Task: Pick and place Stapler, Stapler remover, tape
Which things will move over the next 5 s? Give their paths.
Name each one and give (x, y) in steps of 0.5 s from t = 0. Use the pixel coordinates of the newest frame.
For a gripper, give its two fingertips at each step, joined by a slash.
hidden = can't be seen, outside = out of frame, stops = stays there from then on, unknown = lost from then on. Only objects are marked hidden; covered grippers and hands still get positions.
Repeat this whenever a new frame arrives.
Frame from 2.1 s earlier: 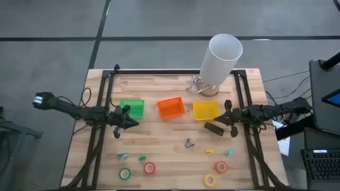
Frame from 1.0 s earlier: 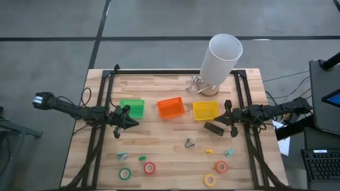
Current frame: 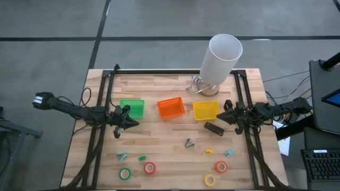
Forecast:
black stapler: (214, 128) (214, 128) (214, 128) (214, 128) (214, 128) (214, 128) (214, 128) (214, 128) (211, 124) (208, 120) (205, 116)
robot's right gripper: (216, 117)/(216, 117) (223, 133)/(223, 133) (213, 136)/(213, 136) (212, 137)/(213, 134) (220, 134)/(222, 128) (220, 132)/(223, 127) (218, 133)/(220, 128) (219, 133)/(221, 129) (217, 135)/(219, 131) (214, 135)/(214, 131) (212, 118)/(212, 114)

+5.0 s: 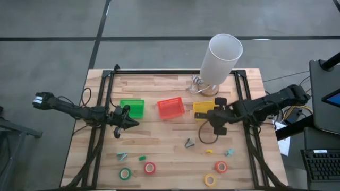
black stapler: (205, 116) (206, 111) (206, 108) stops
robot's right gripper: (212, 118)/(212, 114) (214, 109)/(214, 105) (213, 110)/(213, 106) (211, 109)/(210, 105) (212, 110)/(211, 106) (211, 110)/(211, 104) (211, 112)/(211, 105) (209, 129)/(208, 122) (209, 148)/(208, 142) (209, 150)/(208, 145) (208, 153)/(207, 149)

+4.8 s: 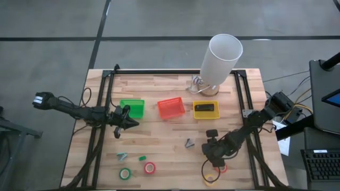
robot's right gripper: (208, 152)/(207, 148) (208, 153)/(207, 149) (208, 152)/(208, 150) (208, 150)/(208, 150) (207, 139)/(207, 138) (202, 116)/(202, 116) (201, 111)/(201, 110) (199, 112)/(199, 112) (198, 113)/(198, 112) (198, 113)/(199, 111) (195, 115)/(196, 111)

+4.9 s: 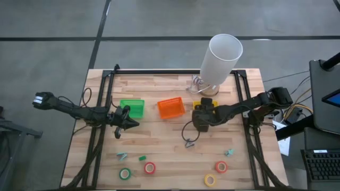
orange tape roll: (221, 167) (221, 167) (221, 167) (221, 167) (221, 167) (221, 167) (221, 167) (221, 167) (219, 162) (205, 148) (185, 127)
robot's right gripper: (197, 114)/(198, 110) (195, 132)/(195, 127) (215, 148)/(215, 145) (230, 155)/(230, 152) (233, 156)/(233, 153) (225, 170)/(225, 168) (221, 174)/(221, 168) (222, 174)/(222, 169) (220, 170)/(220, 168) (203, 153)/(203, 151) (184, 133)/(184, 131)

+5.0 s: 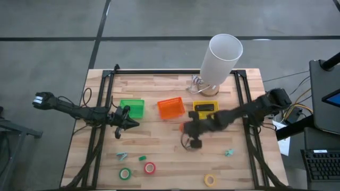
orange tape roll: (185, 127) (178, 112) (174, 108) stops
robot's right gripper: (184, 133)/(184, 131) (175, 113)/(176, 111) (175, 111)/(176, 110) (175, 109)/(176, 105) (181, 118)/(182, 113) (195, 152)/(194, 146) (206, 173)/(205, 167) (211, 178)/(211, 173) (210, 177)/(210, 172) (209, 174)/(209, 173) (199, 150)/(198, 149)

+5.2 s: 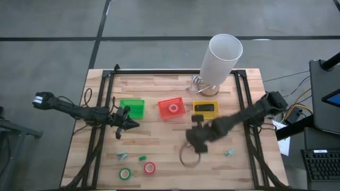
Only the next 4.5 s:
yellow tape roll: (191, 142) (176, 108) (175, 103) stops
robot's right gripper: (191, 135)/(191, 133) (179, 105)/(179, 104) (176, 102)/(176, 100) (175, 102)/(175, 100) (178, 106)/(179, 101) (195, 138)/(195, 134) (224, 156)/(224, 151) (232, 158)/(232, 154) (232, 155)/(232, 152) (231, 153)/(231, 153)

